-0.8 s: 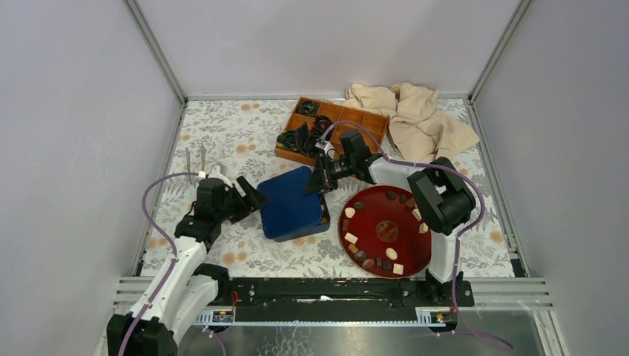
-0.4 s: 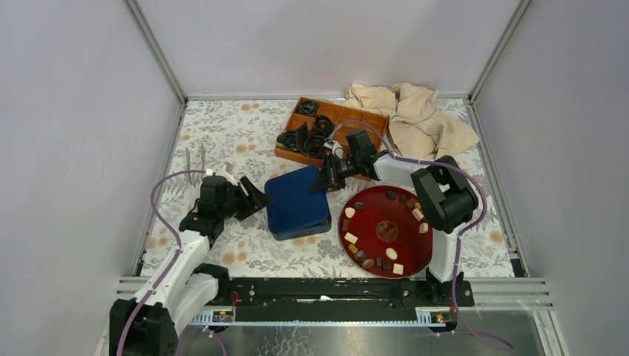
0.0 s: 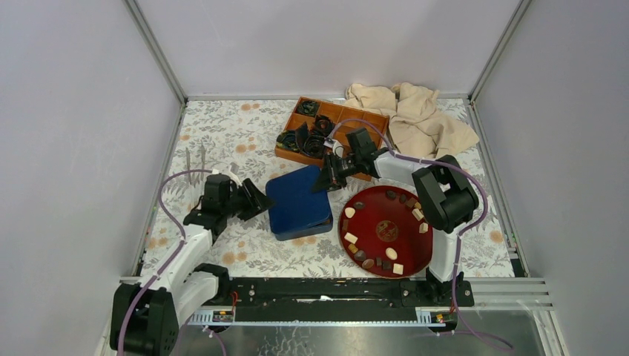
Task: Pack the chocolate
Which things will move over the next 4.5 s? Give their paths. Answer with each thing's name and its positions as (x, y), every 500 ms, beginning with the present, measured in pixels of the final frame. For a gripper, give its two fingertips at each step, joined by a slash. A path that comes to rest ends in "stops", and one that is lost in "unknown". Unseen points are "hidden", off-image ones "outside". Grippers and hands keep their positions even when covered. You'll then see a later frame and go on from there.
robot's left gripper: (266, 208)/(275, 202) (275, 212)/(282, 208) (277, 210)/(283, 207) (279, 211)/(286, 208) (275, 212)/(287, 207) (276, 211)/(286, 206) (277, 209)/(287, 206) (278, 210)/(287, 206) (279, 209)/(288, 205) (253, 171)/(275, 167)
robot's right gripper: (312, 192)/(313, 193) (316, 193)/(323, 196) (322, 189)/(332, 189) (319, 198)/(335, 198) (325, 198)/(329, 199) (322, 190)/(337, 187) (324, 215)/(324, 215) (331, 214)/(331, 214) (323, 182)/(323, 182) (349, 152)/(364, 130)

